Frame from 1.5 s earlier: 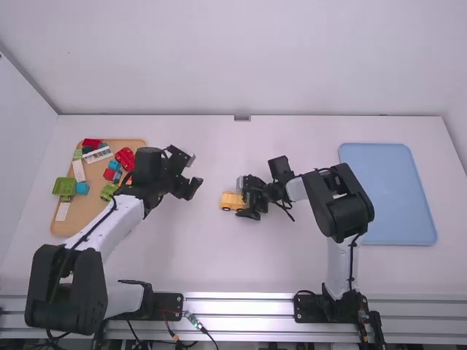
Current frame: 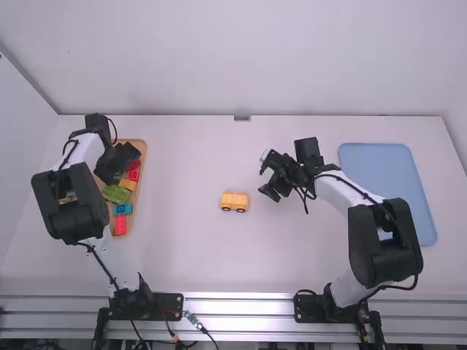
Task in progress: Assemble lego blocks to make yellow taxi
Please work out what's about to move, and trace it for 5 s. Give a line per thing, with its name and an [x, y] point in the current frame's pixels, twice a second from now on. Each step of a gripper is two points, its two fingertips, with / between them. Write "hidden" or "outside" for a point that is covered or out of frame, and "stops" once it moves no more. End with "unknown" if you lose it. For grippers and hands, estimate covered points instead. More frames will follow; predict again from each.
yellow lego brick: [128, 184] [128, 184] [128, 184] [128, 184] hidden [130, 178] [131, 176] stops
small red lego brick: [134, 176] [134, 176] [134, 176] [134, 176] [135, 175] [136, 171] [136, 169] stops
robot's left gripper: [116, 179]/[136, 160] [118, 183]/[130, 165] [121, 184]/[130, 172] [125, 185]/[133, 173] [125, 195]/[132, 183] [118, 196]/[129, 178] [121, 185]/[132, 168] [125, 185]/[132, 165] [125, 183]/[132, 166] [120, 163]/[122, 157] [126, 169]/[126, 169]

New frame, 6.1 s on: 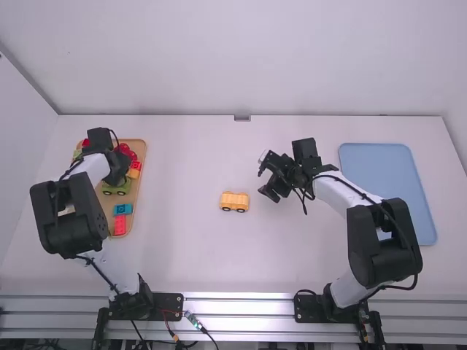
robot's left gripper: [121, 172]/[121, 172] [124, 172]/[124, 172] [125, 176]/[125, 176] [123, 185]/[127, 180] [119, 180]/[131, 162] [109, 181]/[121, 160] [115, 187]/[126, 169] [118, 178]/[131, 155] [124, 182]/[132, 164] [119, 183]/[126, 164] [119, 183]/[126, 163]

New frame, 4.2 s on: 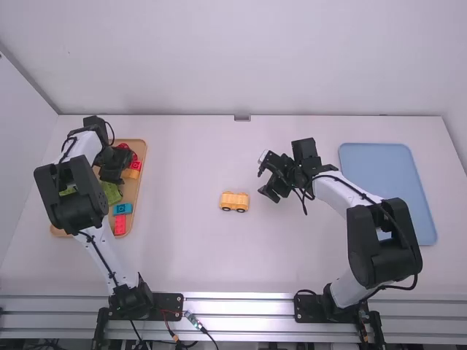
yellow lego brick: [131, 173] [131, 173] [131, 173] [131, 173] [131, 173] [130, 176] [130, 176] [129, 176] [131, 173] [159, 157] [179, 156]
robot's left gripper: [122, 183]/[129, 165] [119, 183]/[126, 164] [119, 182]/[126, 163] [120, 184]/[127, 165] [123, 185]/[129, 169] [119, 183]/[126, 168] [123, 182]/[129, 170] [125, 182]/[128, 174] [117, 175]/[120, 169] [133, 149]/[139, 147] [178, 144]/[185, 145]

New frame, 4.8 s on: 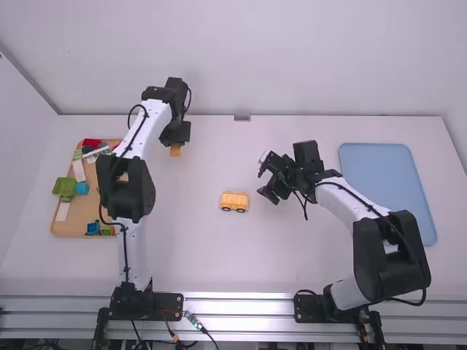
yellow lego brick: [175, 148] [184, 168] [193, 188] [198, 196] [199, 198] stops
robot's left gripper: [171, 143]/[178, 143] [182, 159]/[188, 161] [196, 184]/[199, 190] [200, 202]/[200, 208] [203, 197]/[202, 204] [203, 187]/[202, 213] [190, 159]/[200, 185] [177, 152]/[195, 172] [177, 162]/[178, 193] [197, 170]/[196, 199] [199, 179]/[198, 206]
robot's right gripper: [259, 190]/[273, 167] [262, 188]/[277, 166] [262, 189]/[277, 167] [260, 190]/[275, 168] [259, 191]/[273, 169] [255, 194]/[268, 170] [255, 194]/[267, 170] [255, 195]/[267, 170] [255, 198]/[263, 170] [248, 206]/[256, 180] [245, 206]/[249, 178]

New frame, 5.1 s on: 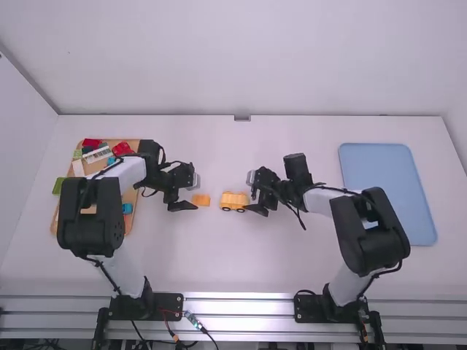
robot's left gripper: [198, 179]/[197, 206] [199, 177]/[198, 203] [199, 181]/[198, 207] [207, 180]/[205, 207] [206, 182]/[203, 208] [203, 181]/[204, 207] [204, 188]/[203, 211] [203, 187]/[203, 206] [203, 191]/[203, 207] [202, 194]/[202, 207] [202, 197]/[202, 204]
robot's right gripper: [243, 206]/[247, 178] [237, 211]/[241, 183] [241, 214]/[244, 188] [237, 215]/[238, 189] stops

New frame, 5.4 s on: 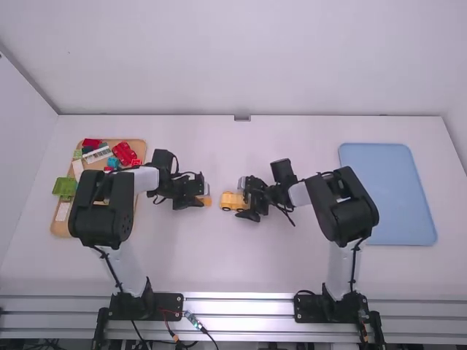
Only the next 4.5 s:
yellow lego brick: [202, 200] [204, 198] [206, 196] [211, 195] [220, 193] [228, 192] [230, 195] [233, 197] stops
robot's left gripper: [203, 197]/[203, 203] [204, 194]/[204, 201] [206, 193]/[206, 199] [212, 186]/[212, 192] [227, 187]/[226, 194] [228, 187]/[228, 194] [235, 191]/[235, 198] [233, 193]/[233, 199] stops

